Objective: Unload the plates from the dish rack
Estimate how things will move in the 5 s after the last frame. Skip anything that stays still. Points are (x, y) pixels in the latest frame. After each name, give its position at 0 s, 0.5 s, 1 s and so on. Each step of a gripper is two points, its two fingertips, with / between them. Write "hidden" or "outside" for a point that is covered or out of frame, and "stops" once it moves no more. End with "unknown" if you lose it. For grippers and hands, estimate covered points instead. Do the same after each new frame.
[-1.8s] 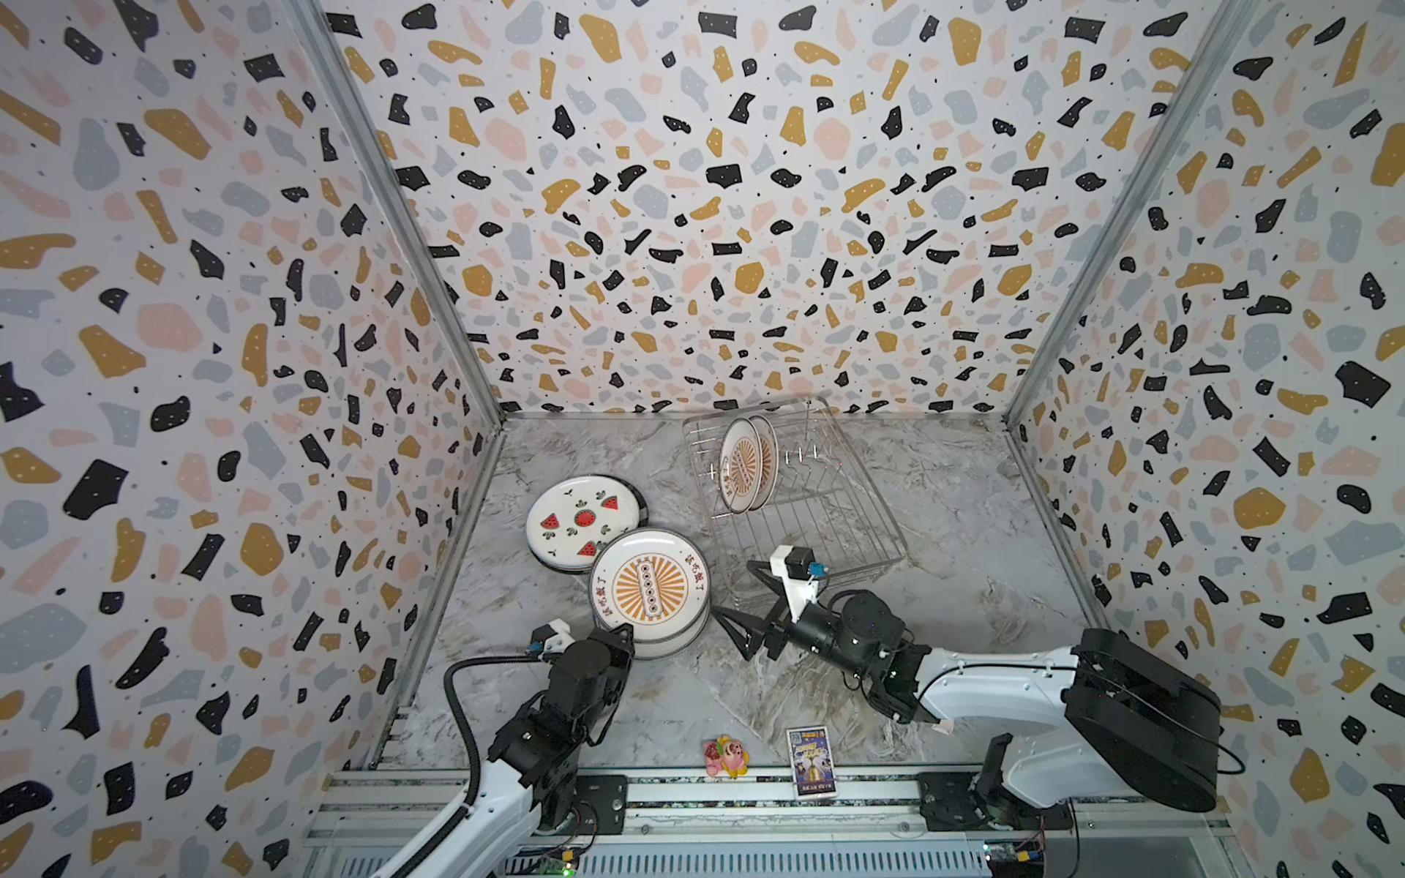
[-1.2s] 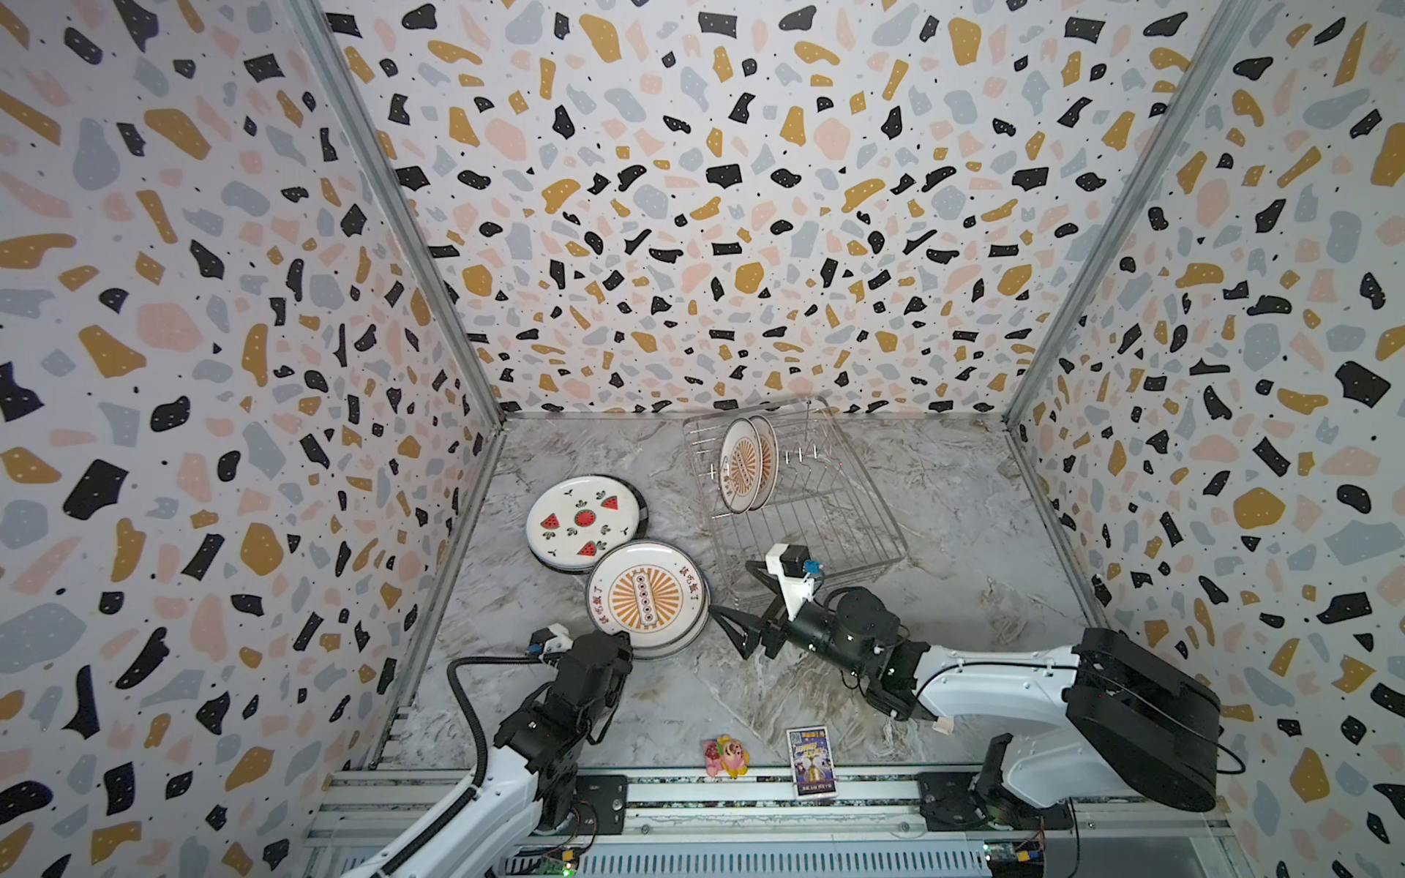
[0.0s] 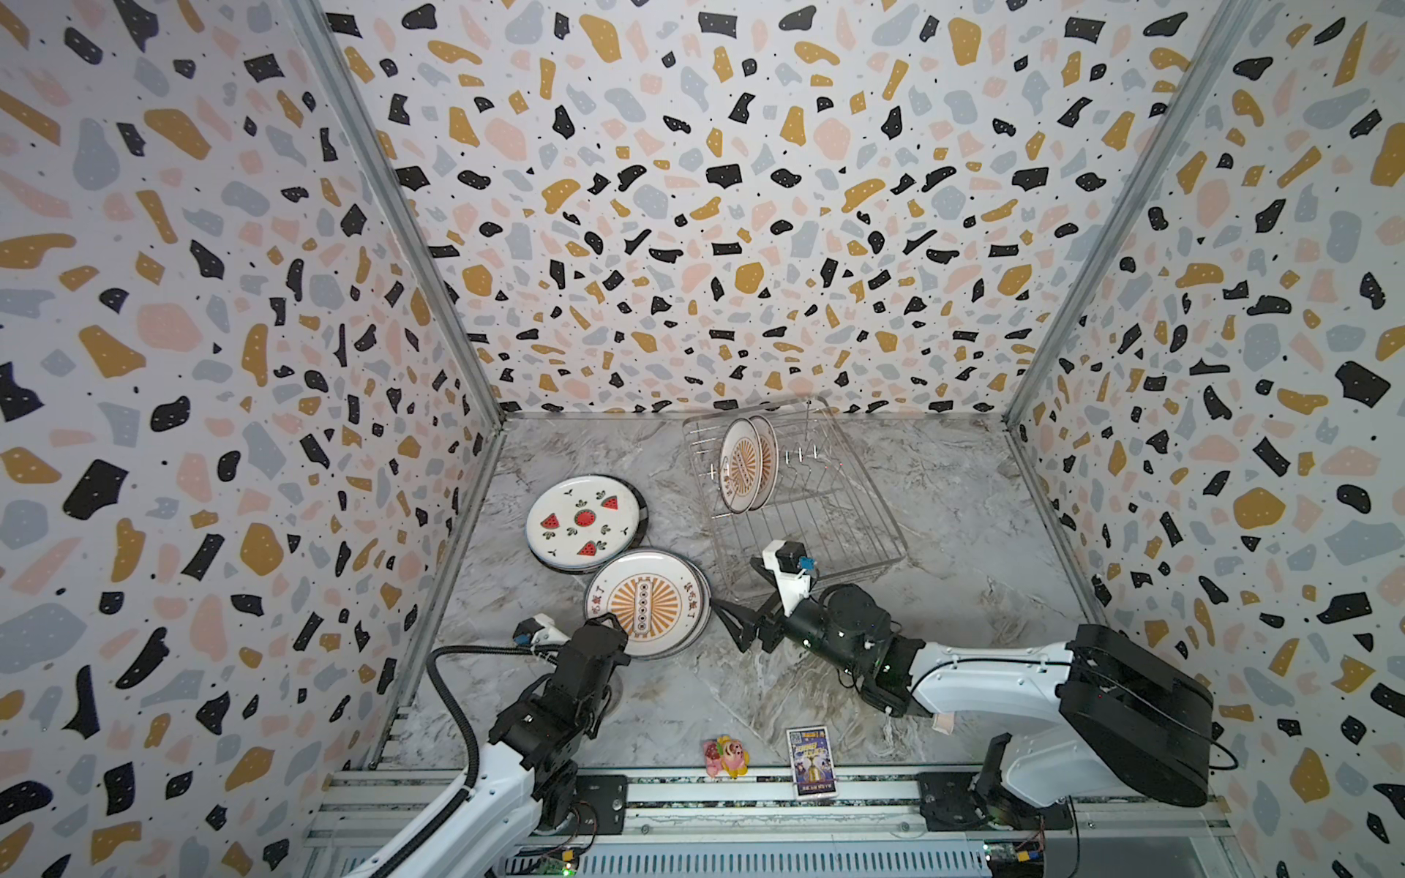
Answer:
orange sunburst plate: (742, 465) (742, 465) (742, 465) (742, 465) (742, 465) (742, 465) (741, 464) (737, 461) (738, 457) (755, 462) (805, 493)
robot's left gripper: (599, 642)/(612, 616) (589, 630)/(606, 598) (595, 592)/(622, 557) (650, 543)/(684, 546) (662, 538)/(702, 554) (663, 541)/(705, 555) (661, 541)/(702, 553) (661, 541)/(701, 551) (658, 538)/(697, 549) (650, 542)/(690, 551) (675, 552)/(711, 571)
robot's right gripper: (712, 600)/(751, 563) (711, 600)/(750, 563) (713, 560)/(755, 527) (742, 464)/(786, 449) (743, 440)/(766, 434) (743, 438)/(755, 435) (745, 439)/(753, 437) (742, 436)/(746, 435) (744, 435)/(748, 433) (763, 439)/(768, 437) (827, 470)/(832, 468)

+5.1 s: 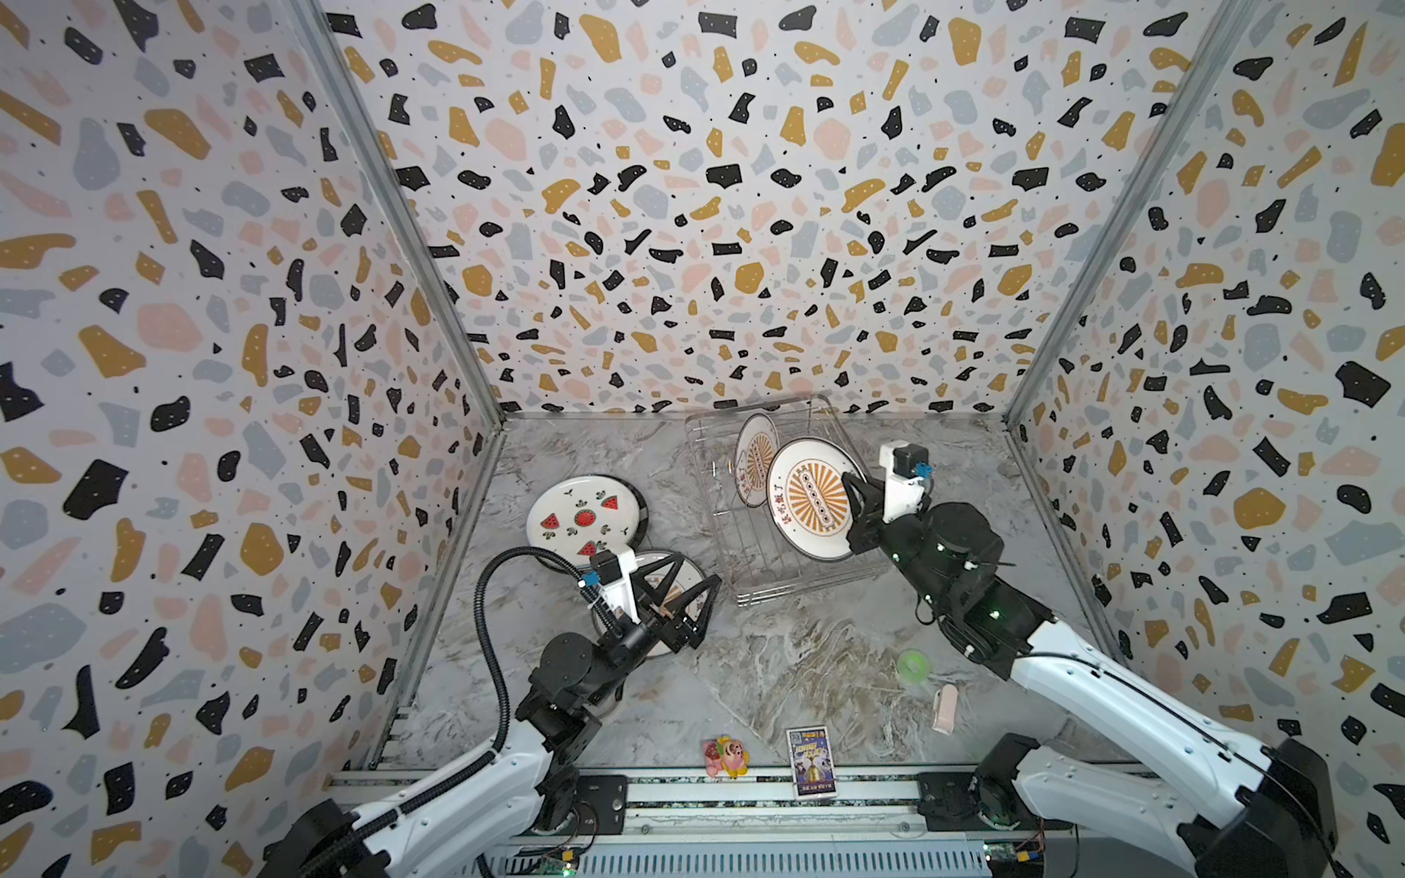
orange sunburst plate: (817, 498) (821, 551) (798, 584) (785, 592) (780, 597) (772, 588) (751, 570) (690, 555) (657, 561) (652, 580) (652, 591)
robot's left gripper: (684, 556)/(718, 580) (710, 573)/(740, 609) (721, 584)/(745, 615) (732, 594)/(743, 606) (740, 597)/(742, 599) (736, 592)/(738, 594) (709, 577)/(711, 578) (647, 569)/(649, 569) (629, 584)/(630, 582) (622, 609)/(623, 606) (627, 615)/(628, 613)
robot's right gripper: (841, 477)/(845, 476) (853, 526)/(855, 524) (829, 552)/(831, 549) (813, 559)/(814, 556) (806, 564)/(807, 561) (795, 570)/(805, 551) (797, 549)/(822, 531) (757, 581)/(789, 543) (717, 573)/(756, 532) stops

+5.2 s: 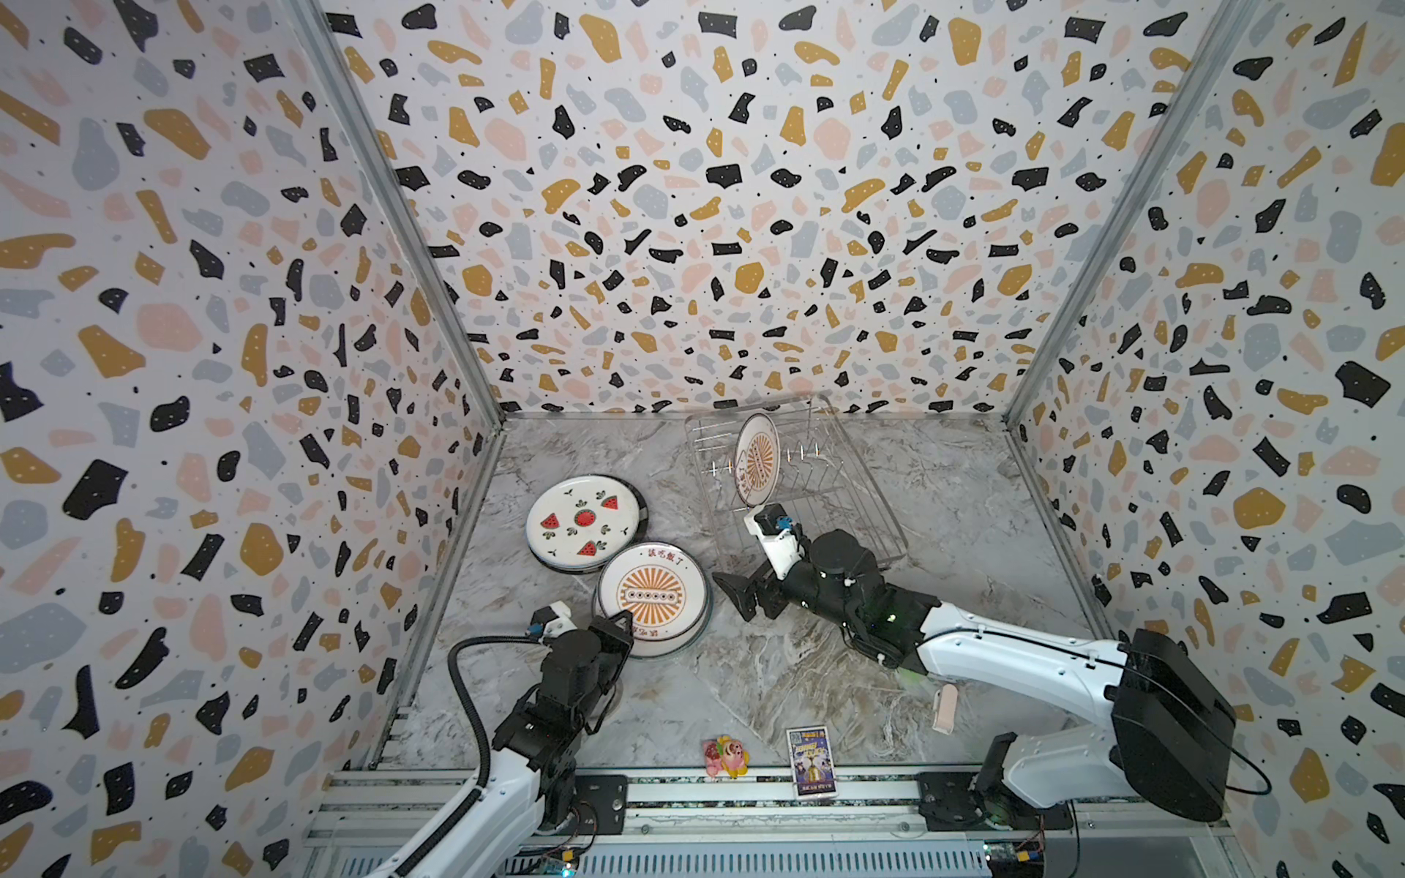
robot's left gripper: (627, 617)/(628, 614) (626, 623)/(628, 618) (610, 627)/(623, 600) (593, 624)/(610, 594) (583, 626)/(604, 596) (609, 564)/(650, 542) (664, 529)/(706, 541) (688, 512)/(729, 526) stops
robot's right gripper: (713, 577)/(754, 537) (710, 579)/(749, 538) (720, 581)/(760, 541) (722, 575)/(764, 535) (721, 578)/(762, 538) (753, 510)/(799, 485) (762, 449)/(811, 438) (769, 435)/(798, 432) (763, 436)/(775, 434) stops

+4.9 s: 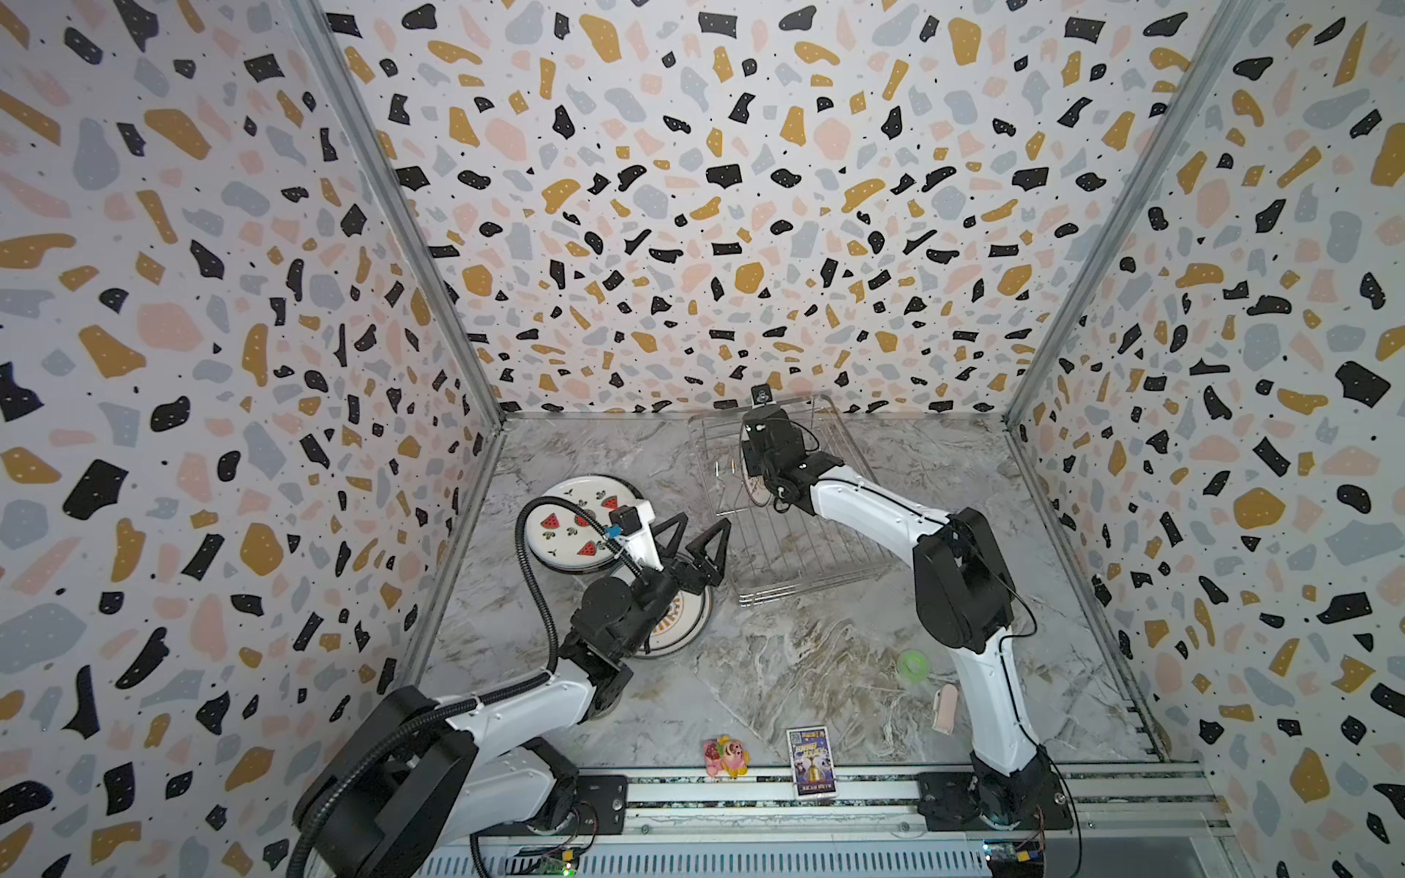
orange sunburst plate: (757, 459) (760, 452) (773, 454) (790, 476) (795, 509) (786, 534) (776, 560) (769, 565) (763, 559) (748, 549) (711, 539)
robot's left gripper: (687, 516)/(729, 523) (683, 516)/(724, 523) (680, 518)/(721, 525) (684, 521)/(722, 533) (694, 546)/(729, 566) (709, 568)/(732, 592) (730, 587)/(737, 594) (732, 587)/(733, 588) (729, 585)/(730, 586) (714, 577)/(716, 578) (678, 570)/(680, 570)
robot's right gripper: (767, 435)/(771, 434) (770, 429)/(774, 427) (782, 433)/(786, 431) (821, 451)/(826, 449) (824, 498)/(828, 496) (809, 531)/(811, 528) (805, 537)/(807, 534) (803, 538)/(804, 534) (799, 540)/(807, 526) (803, 543)/(829, 515) (784, 555)/(816, 520)

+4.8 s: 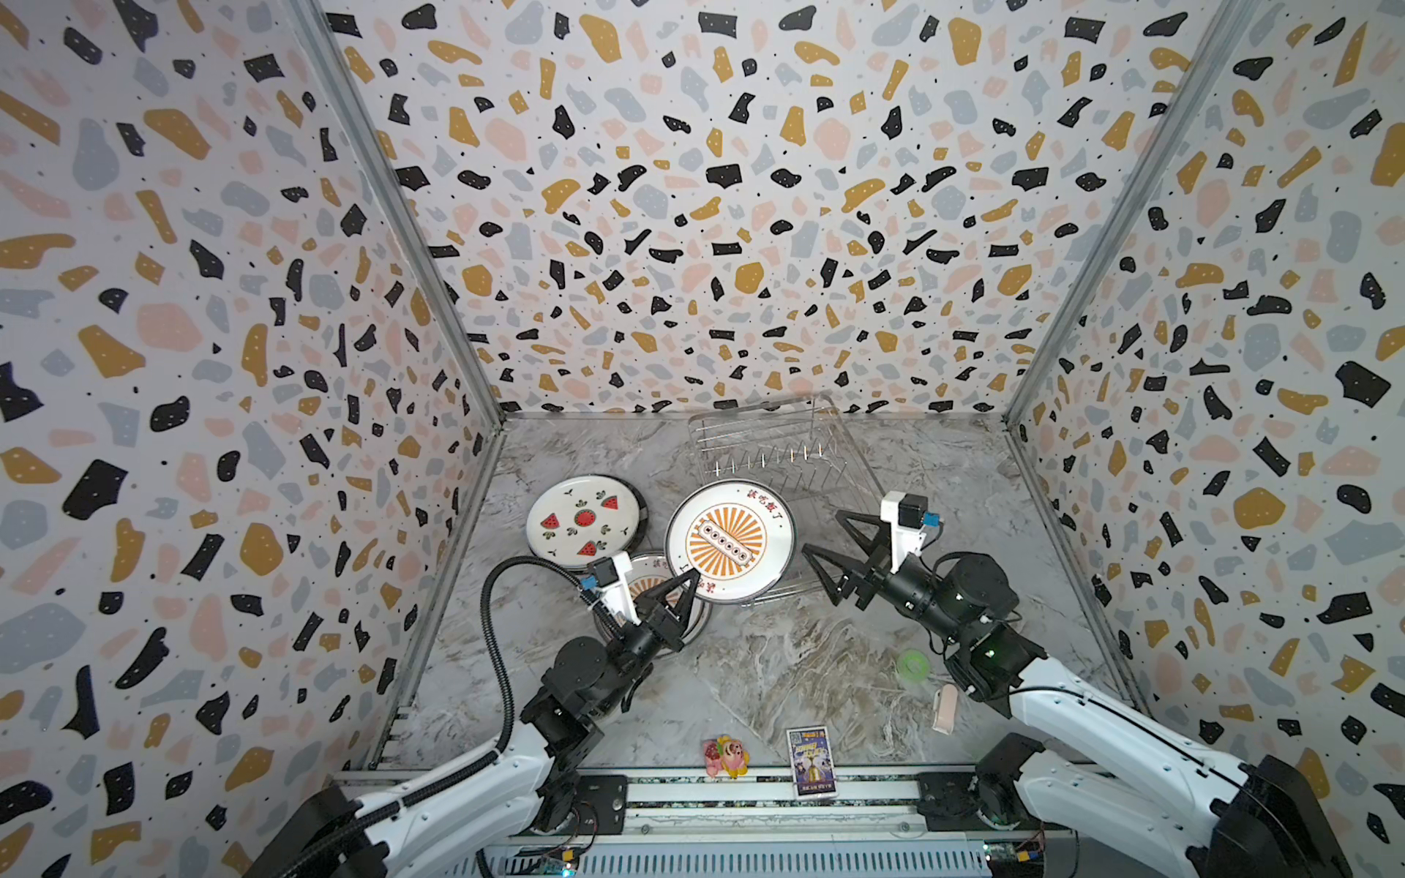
orange sunburst plate: (731, 540) (681, 538) (656, 559) (644, 580) (650, 595) stops
robot's left gripper: (694, 571)/(696, 572) (656, 577)/(657, 577) (636, 601)/(637, 599) (629, 620)/(630, 618) (633, 631)/(634, 629) (632, 637)/(633, 634) (629, 644)/(637, 618) (613, 644)/(628, 603) (604, 640)/(620, 599) (561, 588)/(590, 548) (485, 568)/(536, 520)
robot's right gripper: (804, 548)/(835, 516) (750, 547)/(782, 509) (718, 550)/(749, 508) (686, 570)/(717, 525) (672, 583)/(703, 536) (674, 581)/(706, 534) (674, 580)/(707, 533) (678, 580)/(711, 534) (686, 577)/(721, 531) (784, 488)/(837, 467) (941, 512)/(999, 526)

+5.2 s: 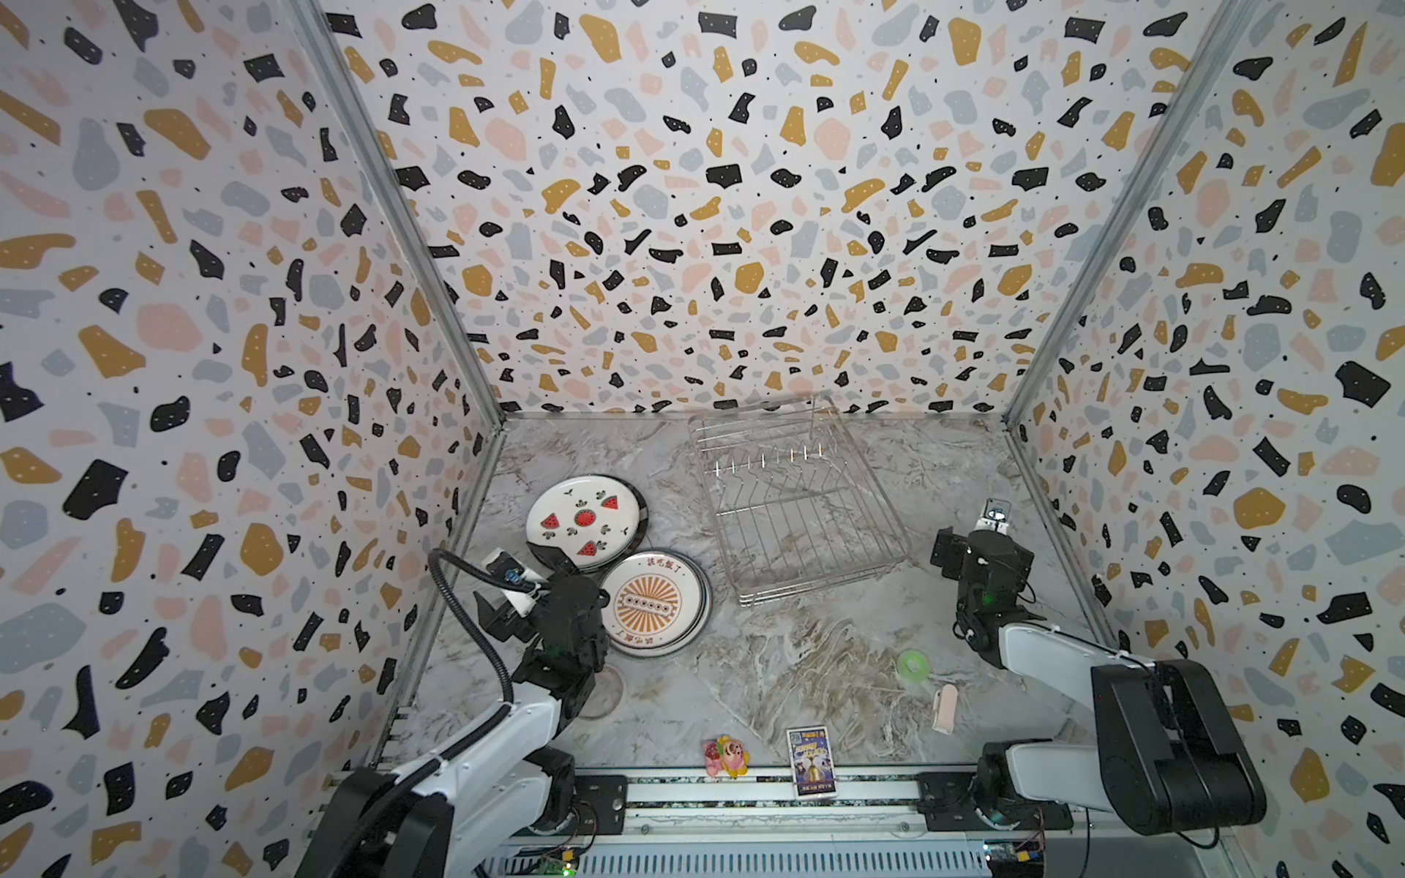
robot's left gripper: (478, 591)/(528, 544) (500, 583)/(556, 552) (518, 561)/(576, 542) stops
robot's right gripper: (951, 531)/(1010, 545) (926, 550)/(983, 554) (925, 541)/(981, 545) (925, 541)/(981, 544) (925, 541)/(981, 544) (940, 545)/(997, 550) (919, 535)/(974, 534) (918, 538)/(973, 536) (934, 525)/(993, 526) (921, 545)/(975, 546) (919, 543)/(974, 543)

